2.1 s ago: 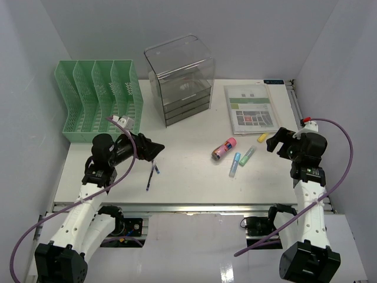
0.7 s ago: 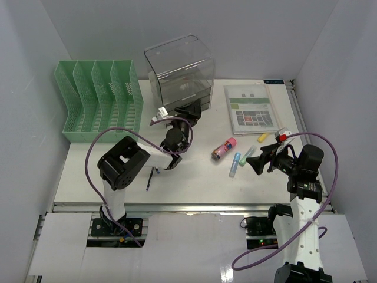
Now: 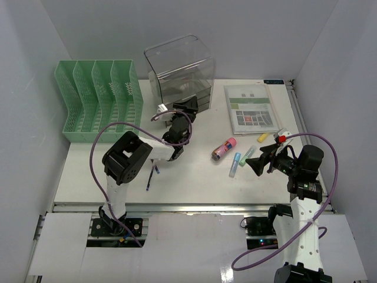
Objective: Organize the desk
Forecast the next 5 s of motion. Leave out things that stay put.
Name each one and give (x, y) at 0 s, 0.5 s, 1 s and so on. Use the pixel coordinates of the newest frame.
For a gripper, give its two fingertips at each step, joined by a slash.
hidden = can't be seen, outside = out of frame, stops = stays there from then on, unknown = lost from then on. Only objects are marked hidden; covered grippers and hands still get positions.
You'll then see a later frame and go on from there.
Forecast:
robot's left gripper: (190, 105)/(194, 97) (185, 104)/(187, 97) (185, 98)/(185, 98) (186, 100)/(187, 97) (185, 101)/(186, 95) (185, 96)/(186, 92) (186, 97)/(187, 93) (184, 104)/(187, 98) (184, 100)/(186, 95) (184, 97)/(184, 96) (184, 103)/(184, 102)

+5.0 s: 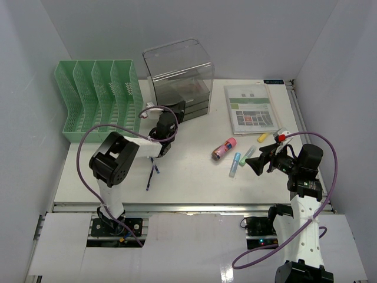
robot's left gripper: (184, 102)/(184, 102) (185, 102)/(185, 102) (186, 101)/(186, 100) (186, 102)/(186, 101) (186, 102)/(187, 101) (187, 102)/(188, 100) (186, 108)/(192, 99) (183, 140)/(190, 139) (193, 155)/(205, 160) (214, 135)/(227, 148) (220, 144)/(230, 156)
robot's right gripper: (246, 159)/(259, 148) (242, 147)/(251, 136) (215, 120)/(220, 112) (210, 98)/(214, 97) (209, 91)/(212, 91) (211, 88)/(211, 88) (211, 88)/(211, 87) (211, 87)/(210, 87) (212, 83)/(212, 83) stops

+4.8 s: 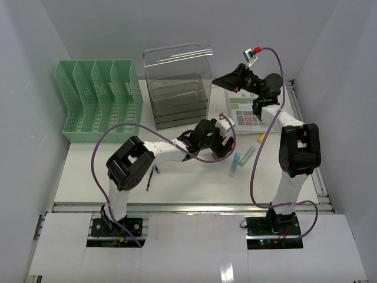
pink capped tube: (224, 149) (210, 138) (196, 127) (183, 116) (179, 101) (178, 88) (177, 85) (186, 94) (187, 96) (184, 95) (183, 95)
robot's left gripper: (220, 136)/(232, 149) (220, 146)/(227, 154) (199, 141)/(209, 143) (184, 120)/(188, 115) (182, 104)/(182, 96) (183, 91)/(182, 82) (183, 95)/(182, 80) (189, 97)/(189, 84) (189, 121)/(192, 111) (176, 133)/(182, 122) (175, 136)/(177, 130)
robot's right gripper: (213, 80)/(213, 80) (213, 81)/(213, 81) (213, 81)/(213, 81) (214, 81)/(214, 81) (214, 82)/(214, 82) (214, 82)/(214, 82) (215, 82)/(215, 82) (216, 83)/(216, 83) (216, 83)/(216, 83) (216, 95)/(220, 96) (227, 116)/(235, 113)

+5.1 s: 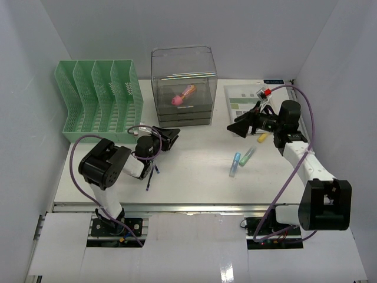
robot's left gripper: (177, 135)/(179, 129) (182, 119)/(183, 114) (183, 115)/(183, 114) (184, 114)/(184, 112) (184, 118)/(184, 117) (183, 133)/(185, 128) (179, 136)/(187, 129) (156, 138)/(170, 139) (140, 144)/(157, 149) (133, 144)/(151, 149) (138, 146)/(156, 152)
robot's right gripper: (227, 126)/(234, 119) (232, 143)/(238, 131) (237, 143)/(242, 131) (240, 143)/(245, 131) (241, 143)/(245, 131) (240, 145)/(246, 134) (251, 136)/(267, 131) (262, 143)/(281, 145) (258, 134)/(273, 138) (258, 138)/(268, 140) (263, 139)/(267, 140)

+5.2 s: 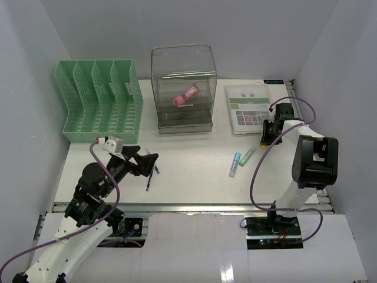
yellow highlighter: (264, 139) (240, 139) (199, 136) (186, 120) (188, 125) stops
robot's left gripper: (140, 146)/(157, 153) (141, 146)/(158, 154) (142, 146)/(158, 154) (144, 146)/(160, 155) (161, 153)/(174, 160) (211, 172)/(226, 180) (232, 163)/(245, 169) (231, 166)/(235, 168) (206, 167)/(210, 170) (183, 134)/(185, 138) (182, 113)/(185, 120)
robot's right gripper: (262, 143)/(266, 144) (240, 144)/(243, 142) (198, 142)/(199, 137) (193, 122)/(194, 116) (204, 131)/(210, 116) (250, 148)/(258, 141) (260, 145)/(269, 140) stops

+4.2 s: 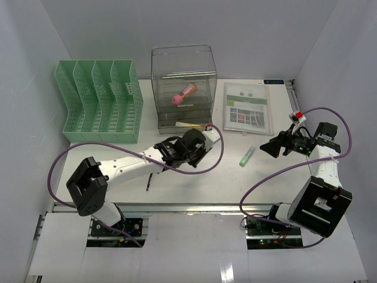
green highlighter: (247, 156) (247, 156) (247, 156) (247, 156) (247, 156) (248, 156) (252, 156) (232, 145) hidden (185, 120) (185, 120)
robot's left gripper: (197, 155)/(200, 158) (185, 122)/(187, 127) (177, 108)/(183, 121) (161, 114)/(178, 128) (138, 143)/(156, 149) stops
robot's right gripper: (260, 146)/(269, 140) (259, 148)/(268, 142) (257, 150)/(267, 144) (244, 160)/(259, 154) (241, 153)/(258, 155) (246, 154)/(257, 154) (249, 154)/(254, 153) (222, 143)/(225, 139) (182, 118)/(183, 112) (188, 131)/(191, 113) (230, 149)/(241, 139)

